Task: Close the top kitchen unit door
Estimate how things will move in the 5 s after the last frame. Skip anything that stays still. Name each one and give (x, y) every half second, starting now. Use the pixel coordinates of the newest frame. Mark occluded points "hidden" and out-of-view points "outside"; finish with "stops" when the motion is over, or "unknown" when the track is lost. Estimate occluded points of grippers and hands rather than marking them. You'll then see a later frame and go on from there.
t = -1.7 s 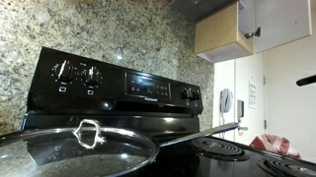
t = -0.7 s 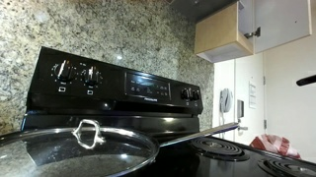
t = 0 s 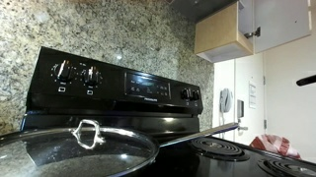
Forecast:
light wood cabinet door: (282, 22) (282, 22) (282, 22) (282, 22) (282, 22) (279, 22) (271, 21) (265, 21) (261, 21) (258, 21) (254, 22)

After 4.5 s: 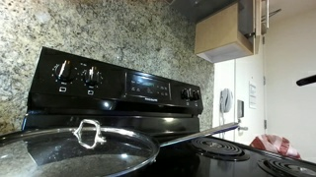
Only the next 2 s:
light wood cabinet door: (258, 21) (255, 22) (252, 22) (249, 22) (249, 23)

